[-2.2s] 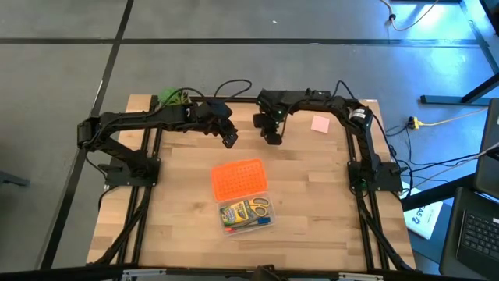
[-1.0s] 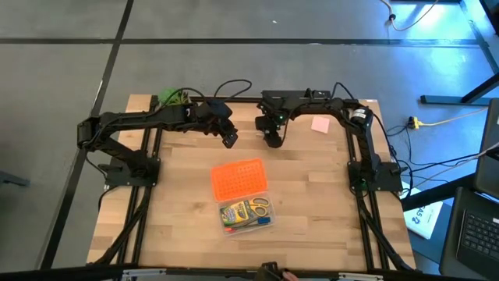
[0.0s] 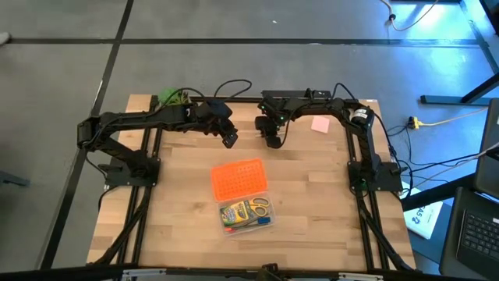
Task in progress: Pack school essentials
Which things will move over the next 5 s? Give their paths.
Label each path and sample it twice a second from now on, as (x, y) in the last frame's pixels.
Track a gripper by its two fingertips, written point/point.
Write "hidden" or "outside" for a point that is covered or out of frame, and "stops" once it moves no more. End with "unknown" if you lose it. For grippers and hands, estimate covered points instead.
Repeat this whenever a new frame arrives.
thin white pen: (273, 132) hidden hidden hidden hidden hidden hidden hidden hidden (249, 222) (249, 223)
robot's left gripper: (234, 127)/(237, 131) (234, 127)/(237, 131) (234, 127)/(237, 131) (234, 131)/(237, 135) (218, 139)/(219, 144) (211, 159)/(211, 164) (211, 175)/(211, 180) stops
robot's right gripper: (263, 137)/(263, 135) (264, 137)/(264, 135) (258, 139)/(258, 137) (253, 143)/(253, 142) (248, 166)/(248, 164) (241, 193)/(241, 191) (239, 218)/(239, 216) (240, 222)/(239, 220) (240, 225)/(240, 223) (240, 227)/(239, 221) (246, 205)/(244, 197)

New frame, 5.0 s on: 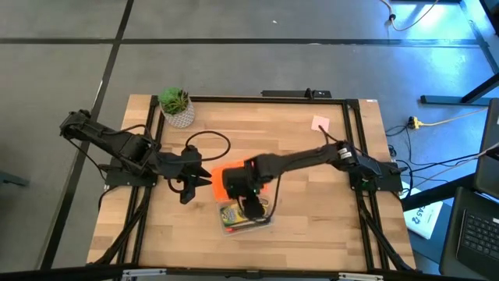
robot's left gripper: (211, 177)/(211, 183) (212, 167)/(213, 173) (225, 141)/(227, 146) (241, 120)/(243, 125) (254, 115)/(256, 120) (255, 109)/(256, 114) (253, 106)/(255, 110) stops
robot's right gripper: (246, 205)/(244, 197) (254, 157)/(254, 149) (273, 117)/(275, 109) (294, 104)/(297, 98) (305, 109)/(309, 103) (305, 110)/(309, 104) (306, 109)/(310, 103) (312, 106)/(317, 101) (312, 119)/(328, 111) (313, 117)/(330, 118) (315, 117)/(331, 121)

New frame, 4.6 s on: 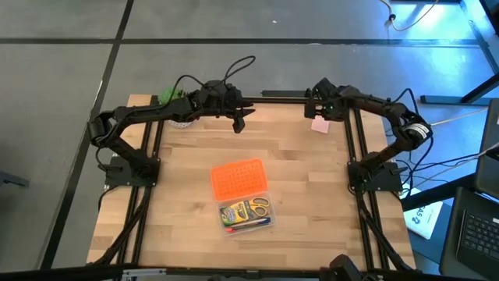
pink sticky note pad: (320, 124) (320, 124) (320, 124) (320, 124) (320, 124) (320, 124) (319, 125) (312, 127) stops
robot's right gripper: (313, 117)/(330, 119) (315, 118)/(331, 122) (309, 117)/(324, 115) (309, 125)/(320, 116) (318, 129)/(325, 116) (318, 133)/(324, 119) (317, 137)/(319, 123) (311, 139)/(312, 125) (309, 134)/(309, 119) stops

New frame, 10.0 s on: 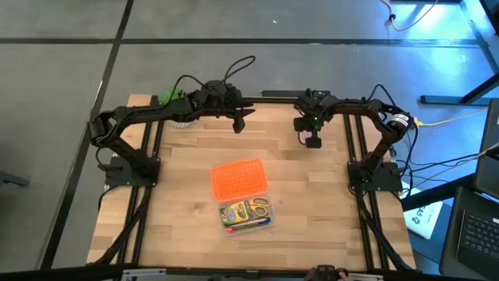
pink sticky note pad: (310, 130) (310, 130) (310, 130) (309, 131) (305, 131) (297, 132) (286, 139) hidden hidden (261, 209) (261, 211)
robot's left gripper: (253, 106)/(255, 110) (253, 106)/(255, 110) (253, 106)/(255, 110) (253, 106)/(255, 110) (253, 106)/(255, 110) (253, 106)/(255, 110) (247, 108)/(248, 113) (233, 140)/(233, 146) (231, 171)/(230, 177) (225, 182)/(225, 189) (225, 184)/(224, 191)
robot's right gripper: (309, 143)/(308, 128) (308, 144)/(307, 129) (307, 145)/(306, 130) (307, 145)/(307, 131) (303, 139)/(303, 126) (294, 138)/(293, 125) (279, 144)/(279, 129) (265, 163)/(265, 146) (261, 187)/(259, 169) (257, 206)/(254, 189) (259, 210)/(255, 193)

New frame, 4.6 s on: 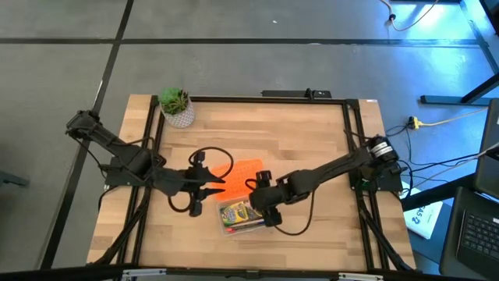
robot's left gripper: (225, 183)/(225, 190) (225, 184)/(224, 191) (224, 184)/(224, 190) (212, 175)/(214, 180) (215, 192)/(217, 196) (215, 210)/(216, 214) (216, 216)/(217, 220) (217, 213)/(218, 217) (219, 209)/(220, 213) (217, 208)/(218, 213) (215, 212)/(216, 217)
robot's right gripper: (258, 208)/(255, 191) (260, 214)/(256, 198) (265, 211)/(260, 195) (267, 196)/(265, 180) (266, 184)/(265, 178) (271, 162)/(271, 162) (269, 163)/(269, 163) (265, 169)/(265, 169) (261, 171)/(261, 171) (259, 174)/(259, 174) (254, 176)/(254, 176)

